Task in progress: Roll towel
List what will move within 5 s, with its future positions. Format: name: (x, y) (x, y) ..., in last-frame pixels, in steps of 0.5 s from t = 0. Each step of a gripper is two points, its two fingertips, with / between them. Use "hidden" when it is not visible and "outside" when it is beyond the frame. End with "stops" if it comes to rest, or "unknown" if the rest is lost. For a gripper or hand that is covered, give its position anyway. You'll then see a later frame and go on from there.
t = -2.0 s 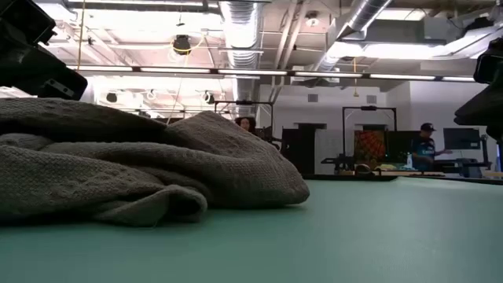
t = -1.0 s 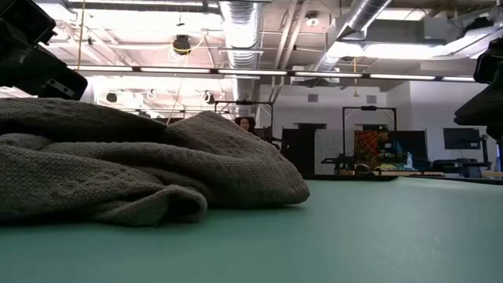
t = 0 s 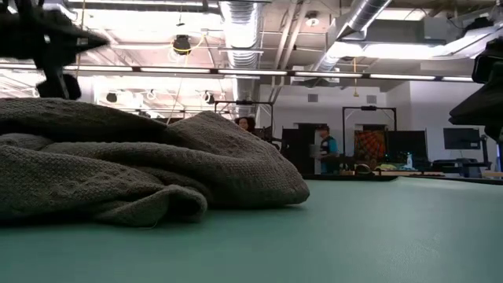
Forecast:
left gripper: (109, 40)/(108, 43) outside outside outside (165, 59)/(171, 24) (176, 47)/(181, 38) (170, 60)/(181, 45) outside (140, 46)/(141, 28) (156, 42)/(153, 16) (154, 138)/(168, 124)
right gripper: (449, 113)/(448, 120) (442, 104)/(441, 111) (435, 94)/(434, 101) (430, 88)/(428, 99) (427, 89)/(423, 109) (428, 96)/(423, 116) (428, 98)/(424, 117) (428, 98)/(424, 117) (427, 97)/(424, 119) (427, 97)/(425, 120) (427, 102)/(426, 124)

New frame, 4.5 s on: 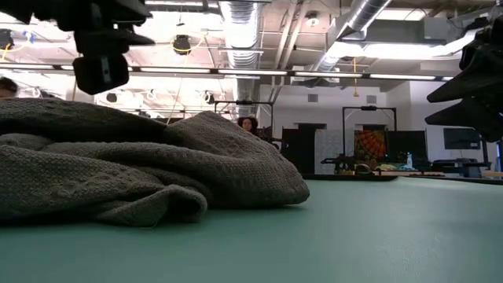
grey woven towel: (138, 164) (138, 167) (141, 171) (146, 172) stops
left gripper: (156, 42)/(153, 16) (154, 138)/(168, 124) (160, 167)/(178, 156) (154, 83)/(162, 73) outside (150, 79)/(156, 77) (161, 103)/(167, 97) (169, 117)/(179, 106) (169, 118)/(184, 104) (164, 130)/(180, 119) (149, 150)/(163, 141)
right gripper: (427, 97)/(425, 120) (427, 102)/(426, 124) (428, 105)/(426, 125) (428, 107)/(426, 126) (428, 108)/(426, 128) (428, 110)/(427, 130) (429, 112)/(428, 131) (430, 116)/(429, 134) (431, 121)/(430, 137) stops

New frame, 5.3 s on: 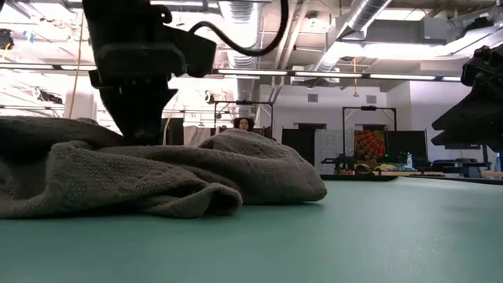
grey woven towel: (145, 171) (145, 171) (145, 171) (145, 171) (145, 171) (145, 168) (182, 153) (220, 138) (258, 123) (245, 124) (242, 122)
left gripper: (140, 161)/(152, 154) (163, 140)/(175, 134) (186, 119)/(198, 114) (193, 122)/(203, 117) (174, 160)/(181, 156) (171, 139)/(176, 137) outside outside outside outside outside
right gripper: (432, 125)/(431, 141) (431, 123)/(430, 139) (430, 121)/(429, 138) (430, 120)/(429, 137) (431, 122)/(430, 139) (430, 119)/(429, 137) (395, 98)/(395, 112) (359, 77)/(361, 88) (324, 56)/(327, 63) (295, 108)/(303, 119) (283, 128)/(299, 144)

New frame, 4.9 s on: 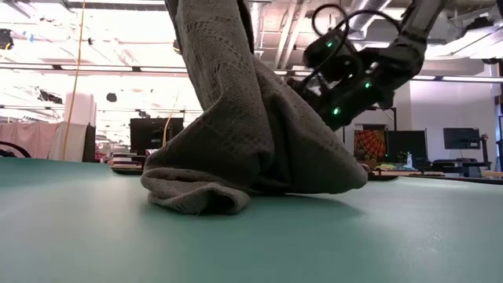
grey woven towel: (242, 122) (240, 122) (244, 122) (246, 108) (249, 91) (252, 75) (265, 72) (270, 72) (279, 78) (288, 84) (274, 88)
right gripper: (281, 126)/(300, 145) (289, 135)/(293, 139) (285, 66)/(288, 69) outside outside outside outside outside outside outside outside

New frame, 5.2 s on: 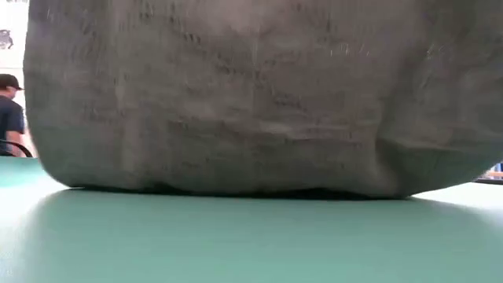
grey woven towel: (266, 90) (253, 87) (240, 84) (250, 84) (270, 93) (263, 107) (261, 116) (259, 122) (258, 130) (255, 139) (253, 191)

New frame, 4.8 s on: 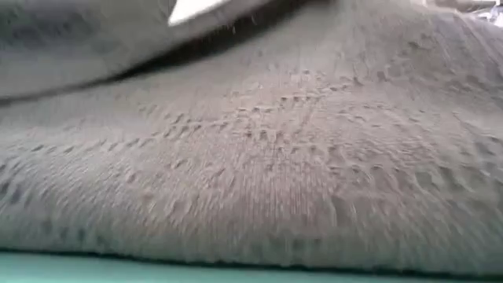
grey woven towel: (255, 141) (251, 216) stops
left gripper: outside outside outside (90, 74)/(97, 70) (123, 84)/(130, 80) (142, 84)/(149, 80) (158, 82)/(165, 78) (174, 79)/(180, 75) (168, 103)/(175, 97) (178, 80)/(183, 77) outside
right gripper: outside (345, 59)/(363, 62) (354, 124)/(377, 123) (352, 170)/(369, 172) (363, 174)/(369, 176) (362, 171)/(367, 175) (358, 167)/(363, 172) (354, 164)/(360, 169) (348, 156)/(353, 159) (334, 142)/(338, 145) (366, 98)/(373, 102)

